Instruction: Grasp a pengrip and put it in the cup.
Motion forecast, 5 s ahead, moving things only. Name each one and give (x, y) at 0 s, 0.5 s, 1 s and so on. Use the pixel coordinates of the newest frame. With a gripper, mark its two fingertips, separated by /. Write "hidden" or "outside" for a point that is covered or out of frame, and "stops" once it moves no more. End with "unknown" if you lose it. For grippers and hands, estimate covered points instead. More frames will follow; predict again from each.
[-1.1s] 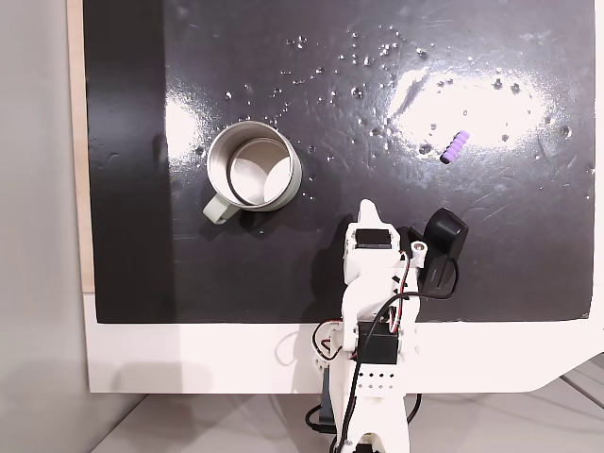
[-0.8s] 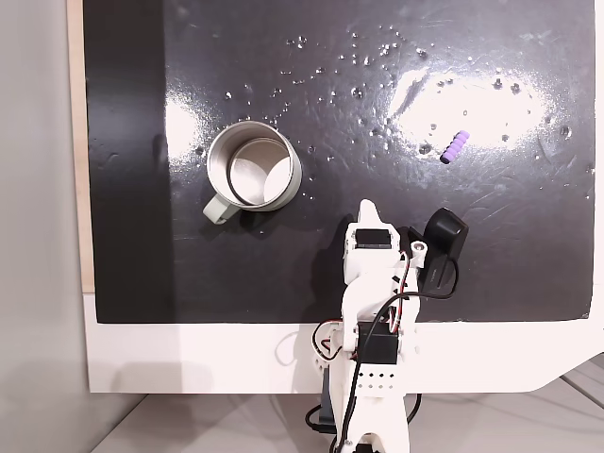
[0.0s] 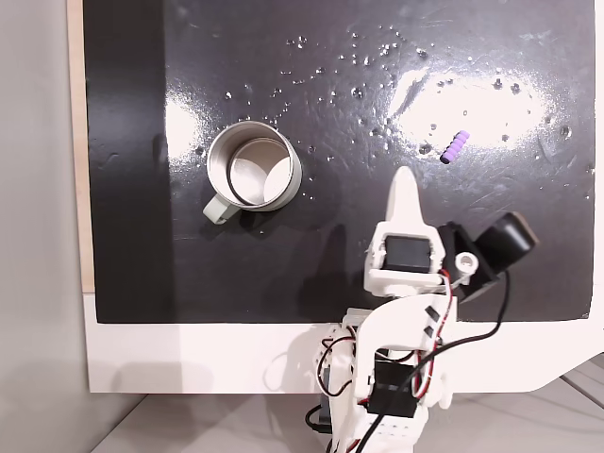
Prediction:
gripper: (406, 169)/(406, 169) (484, 66)/(484, 66) (495, 52)/(495, 52) (510, 58)/(510, 58) (494, 98)/(494, 98) (486, 118)/(486, 118) (457, 135)/(457, 135) (449, 146)/(442, 125) (454, 154)/(430, 129) (468, 161)/(439, 143) (465, 161)/(441, 146)

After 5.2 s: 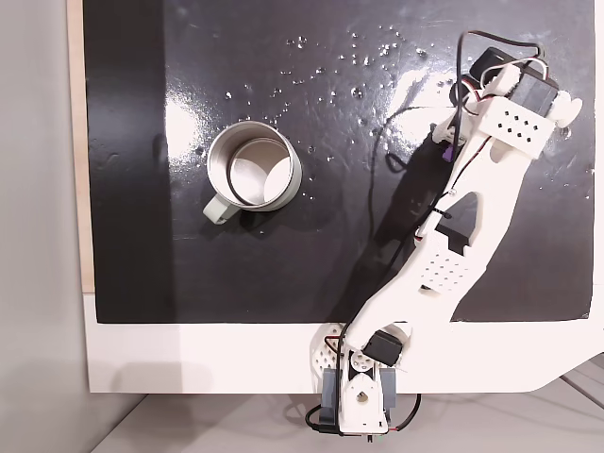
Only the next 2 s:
gripper: (463, 161)/(449, 152) (465, 158)/(465, 158) (465, 126)/(465, 126) (318, 131)/(318, 131) (241, 171)/(240, 170)

